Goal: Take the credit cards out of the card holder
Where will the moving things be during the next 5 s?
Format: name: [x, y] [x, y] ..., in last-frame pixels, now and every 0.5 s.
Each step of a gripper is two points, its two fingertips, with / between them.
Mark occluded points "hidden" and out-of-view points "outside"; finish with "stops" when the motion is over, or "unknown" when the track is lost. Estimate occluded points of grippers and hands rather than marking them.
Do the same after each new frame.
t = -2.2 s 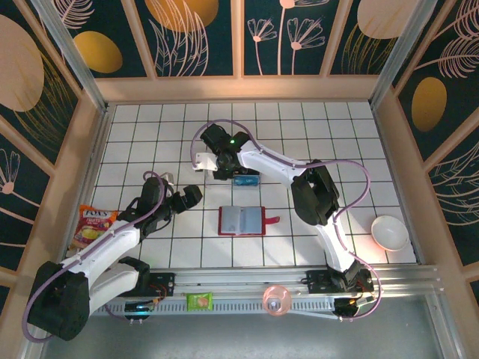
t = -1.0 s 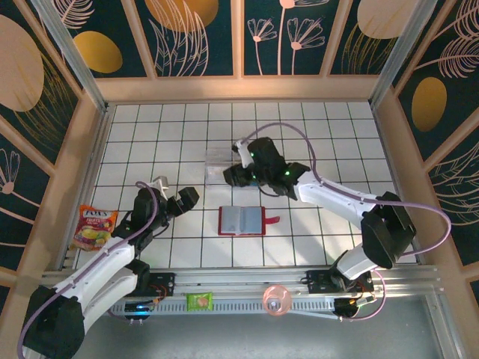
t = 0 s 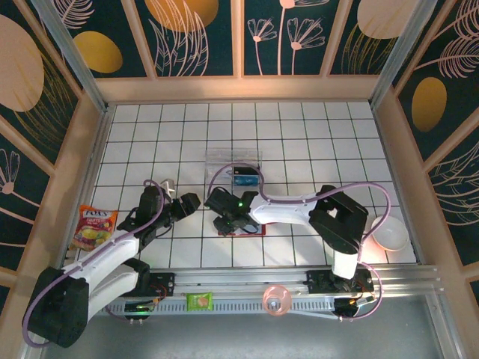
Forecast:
robot's left gripper: [185, 200]/[197, 193] [191, 199]/[199, 194] [190, 199]/[201, 193] [191, 200]/[200, 194] [210, 201]/[213, 200] [224, 207]/[225, 207] [238, 206]/[240, 205] [254, 214]/[257, 214] [229, 193]/[234, 193] [221, 203]/[225, 203] [215, 210]/[223, 209]
robot's right gripper: [218, 225]/[225, 218] [221, 221]/[221, 221] [219, 222]/[226, 215] [222, 222]/[223, 222] [226, 215]/[226, 215] [225, 215]/[225, 215] [238, 203]/[244, 199] [254, 201]/[257, 200] [241, 216]/[242, 216] [244, 220]/[245, 220] [227, 213]/[233, 211]

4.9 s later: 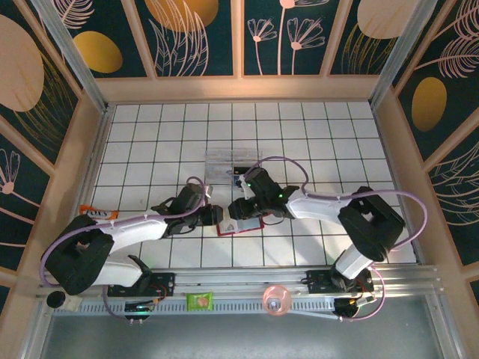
white credit card: [228, 220] [228, 220] [228, 220] [230, 219] [231, 219] [231, 218] [231, 218] [232, 218] [238, 218] [243, 217] [242, 218]
robot's left gripper: [215, 209]/[223, 208] [216, 210]/[223, 209] [217, 210]/[223, 210] [218, 207]/[222, 206] [222, 212]/[222, 212] [222, 210]/[222, 210] stops
robot's right gripper: [227, 211]/[233, 209] [226, 214]/[233, 212] [227, 217]/[233, 215] [228, 214]/[235, 212] [230, 209]/[235, 208] [232, 210]/[237, 209] [233, 214]/[237, 213] [236, 214]/[236, 214] [248, 212]/[248, 212] [245, 210]/[245, 210] [241, 212]/[244, 211]

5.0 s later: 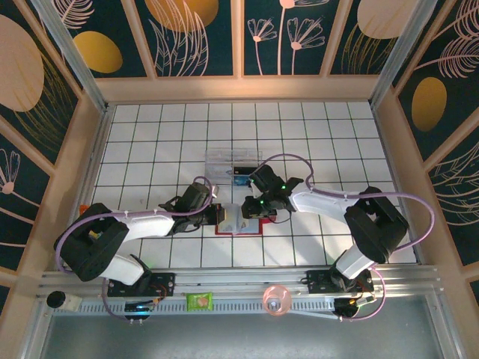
white credit card: [242, 218] [245, 212] [237, 182] [225, 169] [219, 169] [219, 170] stops
robot's left gripper: [225, 209]/[226, 209] [225, 209]/[226, 209] [212, 195]/[225, 193] [194, 203]/[213, 196] [190, 207]/[210, 199] [188, 206]/[209, 198] [185, 206]/[206, 197] [185, 204]/[206, 196] [179, 201]/[198, 192] [175, 202]/[195, 191] [173, 207]/[193, 196]
robot's right gripper: [241, 212]/[244, 211] [244, 205]/[244, 205] [241, 173]/[241, 173] [220, 160]/[220, 160] [220, 160]/[220, 160] [220, 161]/[220, 161] [217, 168]/[217, 168] [213, 168]/[213, 160] [203, 144]/[208, 136] [209, 158]/[214, 153] [209, 163]/[215, 158]

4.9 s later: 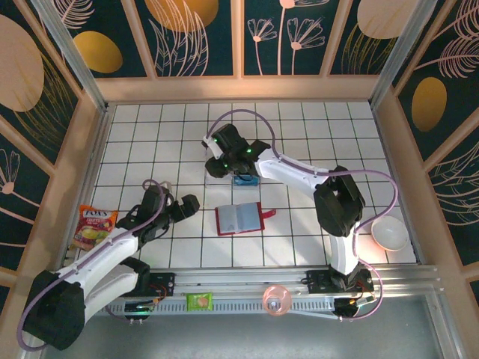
robot's left gripper: [173, 206]/[194, 196] [171, 208]/[191, 197] [171, 208]/[192, 199] [171, 208]/[193, 198] [171, 207]/[192, 198] [171, 207]/[192, 198] [171, 206]/[192, 197] [171, 206]/[192, 196] [178, 204]/[196, 195] [186, 205]/[201, 198] [193, 206]/[202, 202]
robot's right gripper: [208, 164]/[213, 159] [213, 156]/[220, 150] [207, 165]/[208, 164] [209, 171]/[209, 171] [211, 166]/[211, 166] [212, 162]/[212, 162] [212, 162]/[213, 161] [206, 159]/[211, 155] [224, 191]/[232, 187] [218, 224]/[225, 218] [221, 223]/[221, 223]

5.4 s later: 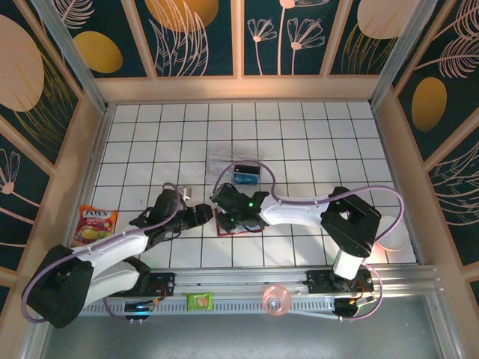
robot's left gripper: [199, 211]/[212, 206] [193, 208]/[208, 202] [206, 209]/[211, 207] [218, 208]/[221, 207] [240, 213]/[242, 213] [254, 223]/[257, 223] [232, 197]/[238, 197] [215, 211]/[220, 210] [216, 210]/[221, 210] [210, 210]/[216, 209] [208, 210]/[214, 209]
robot's right gripper: [218, 218]/[221, 216] [218, 223]/[222, 220] [222, 219]/[222, 219] [219, 218]/[221, 217] [238, 198]/[247, 195] [251, 197]/[258, 195] [242, 208]/[246, 207] [244, 228]/[245, 228] [229, 217]/[235, 214] [220, 217]/[226, 215] [223, 218]/[228, 216]

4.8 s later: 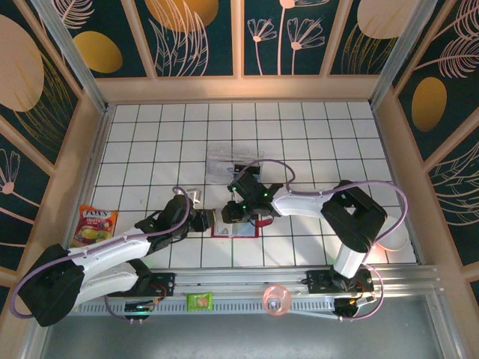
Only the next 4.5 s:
white credit card: [222, 223] [223, 223] [223, 223] [224, 223] [226, 223] [228, 223] [234, 222] [240, 221] [238, 221] [241, 215]
robot's left gripper: [208, 210]/[214, 209] [208, 210]/[213, 210] [214, 210]/[217, 210] [220, 213]/[220, 213] [220, 214]/[220, 214] [222, 215]/[222, 215] stops
robot's right gripper: [221, 216]/[227, 215] [224, 218]/[230, 216] [222, 211]/[228, 209] [224, 214]/[229, 213] [229, 218]/[234, 217] [231, 218]/[232, 217] [237, 216]/[237, 216] [245, 213]/[245, 213] [238, 213]/[240, 212] [239, 211]/[239, 211]

